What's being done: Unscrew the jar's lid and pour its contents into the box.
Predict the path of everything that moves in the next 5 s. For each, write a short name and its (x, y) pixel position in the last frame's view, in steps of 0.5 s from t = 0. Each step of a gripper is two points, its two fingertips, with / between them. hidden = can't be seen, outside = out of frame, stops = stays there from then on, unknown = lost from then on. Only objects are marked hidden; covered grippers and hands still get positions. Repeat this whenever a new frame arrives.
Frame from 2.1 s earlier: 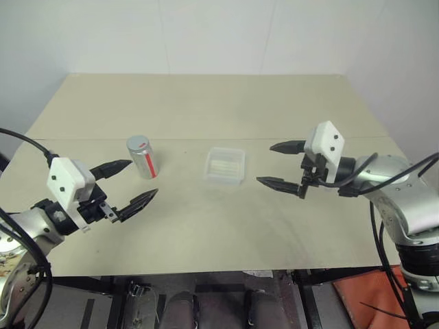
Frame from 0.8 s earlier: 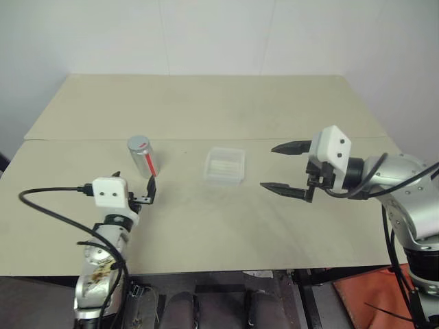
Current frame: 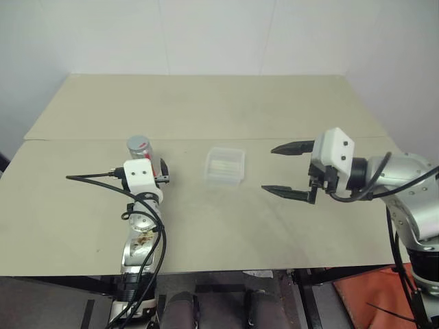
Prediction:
silver jar with red stripe: (144, 159) (144, 159) (144, 159) (144, 159) (156, 162) (172, 166) (185, 169) (192, 168) (192, 173) (191, 190) (180, 178)
gray lid with red arrow: (138, 143) (138, 143) (138, 143) (139, 142) (152, 145) (168, 148) (183, 151) (188, 149) (189, 154) (189, 172) (175, 158)
left gripper: (132, 159)/(162, 158) (129, 154)/(158, 149) (128, 147)/(158, 141) (132, 148)/(154, 143) (149, 148)/(167, 152) (172, 148)/(182, 164) (191, 148)/(196, 173) (195, 147)/(202, 172) (196, 151)/(203, 178) (198, 168)/(203, 198) (185, 155)/(193, 182)
right gripper: (270, 151)/(261, 186) (271, 155)/(262, 190) (272, 156)/(262, 192) (271, 154)/(261, 191) (250, 149)/(239, 186) (225, 142)/(213, 178) (202, 135)/(188, 170) (191, 131)/(173, 159) (184, 142)/(176, 165) (179, 159)/(189, 191) (194, 141)/(195, 177)

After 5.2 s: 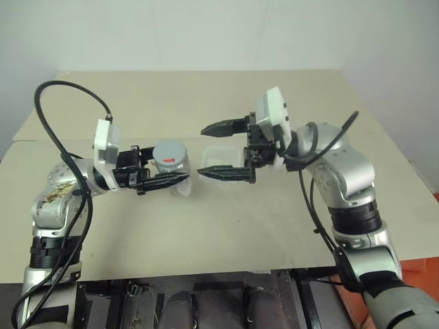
silver jar with red stripe: (176, 173) (182, 165) (183, 164) (174, 162) (176, 160) (183, 161) (184, 162) (178, 164) (180, 161) (183, 158) (184, 159)
gray lid with red arrow: (169, 153) (176, 145) (178, 144) (169, 143) (171, 139) (179, 141) (179, 141) (174, 144) (176, 141) (179, 139) (179, 139)
left gripper: (180, 150)/(189, 175) (183, 142)/(194, 167) (183, 141)/(195, 166) (178, 139)/(191, 162) (178, 137)/(190, 161) (184, 139)/(196, 163) (185, 139)/(196, 163) (182, 142)/(193, 165) (182, 138)/(193, 162) stops
right gripper: (200, 133)/(197, 171) (187, 127)/(170, 159) (182, 125)/(163, 155) (200, 123)/(182, 152) (198, 125)/(180, 159) (183, 121)/(164, 151) (179, 119)/(160, 149) (205, 117)/(186, 145) (199, 117)/(180, 149) (180, 117)/(161, 150) (178, 118)/(158, 147)

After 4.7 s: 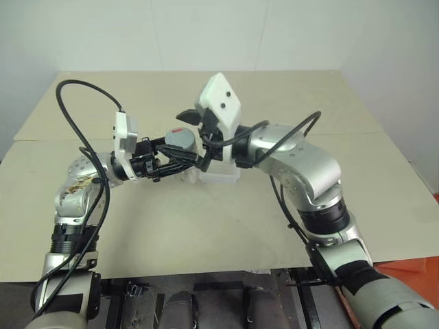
silver jar with red stripe: (184, 159) (184, 159) (180, 159) (176, 160) (182, 162) (182, 162) (182, 162) (181, 172) (173, 162) (171, 150) (194, 112)
gray lid with red arrow: (180, 139) (179, 138) (175, 139) (171, 139) (178, 143) (178, 143) (178, 141) (179, 127) (250, 136) (269, 182) (272, 184)
left gripper: (185, 138)/(196, 161) (185, 137)/(195, 161) (182, 137)/(194, 160) (180, 137)/(192, 159) (185, 140)/(195, 163) (185, 140)/(195, 163) (185, 140)/(195, 163) (184, 151)/(195, 173) (177, 143)/(189, 164) (172, 132)/(188, 151) (200, 105)/(213, 111)
right gripper: (176, 117)/(156, 147) (179, 119)/(159, 147) (197, 122)/(179, 151) (208, 126)/(193, 158) (182, 120)/(165, 153) (180, 126)/(163, 158) (176, 128)/(164, 153) (177, 113)/(164, 137) (252, 125)/(238, 140) (279, 162)/(259, 170) (273, 151)/(259, 170)

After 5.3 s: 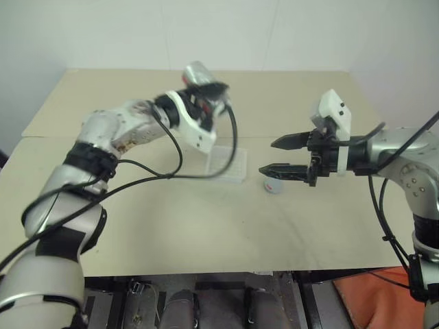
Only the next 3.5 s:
silver jar with red stripe: (207, 90) (217, 110) (208, 116) (187, 134) (178, 161) stops
left gripper: (217, 89)/(228, 86) (225, 108)/(236, 116) (210, 112)/(224, 121) (179, 123)/(201, 131) (170, 145)/(193, 151) (165, 154)/(191, 164) (154, 162)/(175, 187) (146, 160)/(164, 195)
right gripper: (270, 145)/(259, 170) (266, 145)/(254, 170) (264, 142)/(252, 166) (264, 140)/(252, 165) (265, 140)/(253, 166) (263, 146)/(251, 174) (265, 153)/(254, 181) (265, 158)/(254, 186)

